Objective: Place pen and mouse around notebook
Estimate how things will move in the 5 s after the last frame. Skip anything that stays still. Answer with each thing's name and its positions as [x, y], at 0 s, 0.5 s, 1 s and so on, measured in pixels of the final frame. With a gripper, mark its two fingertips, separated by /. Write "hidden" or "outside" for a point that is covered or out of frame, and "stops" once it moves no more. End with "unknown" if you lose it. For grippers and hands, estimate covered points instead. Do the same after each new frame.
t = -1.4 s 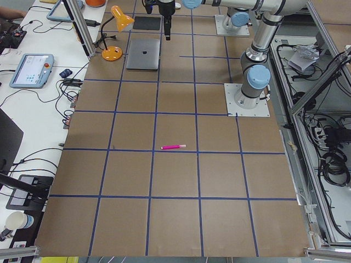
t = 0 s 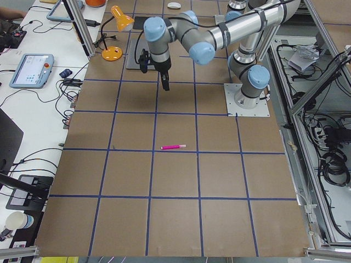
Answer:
pink pen: [173, 147] [173, 147] [173, 147] [173, 147] [174, 149] [174, 130] [174, 110] [173, 88] [173, 66] [172, 56] [171, 54]
white computer mouse: [174, 5] [174, 5] [174, 5] [174, 5] [174, 5] [174, 5] [171, 5] [161, 7] [152, 8] [148, 12] [147, 16]
right gripper: [167, 90]/[166, 83] [170, 116]/[168, 107] [172, 141]/[171, 131] [174, 157]/[173, 149] [173, 153]/[173, 149] [173, 134]/[172, 130] [172, 112]/[171, 109] [173, 90]/[171, 88] [174, 68]/[171, 66] [174, 57]/[170, 56] [172, 55]/[169, 54]
left gripper: outside outside outside outside [175, 8]/[174, 4] [175, 7]/[174, 4] [172, 8]/[171, 4] [162, 10]/[162, 5] [153, 12]/[152, 7] [149, 15]/[148, 10] [148, 19]/[147, 14]

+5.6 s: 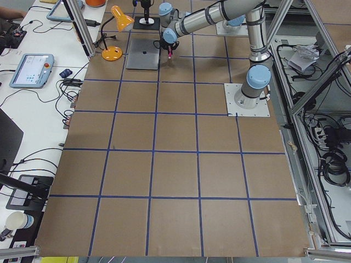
pink pen: [169, 51] [172, 53] [175, 55] stops
right gripper: [171, 52]/[168, 51] [174, 54]/[169, 53] [178, 55]/[169, 55] [178, 57]/[168, 56] [171, 59]/[162, 54] [166, 62]/[158, 53] [165, 55]/[162, 47] [164, 49]/[163, 42] stops

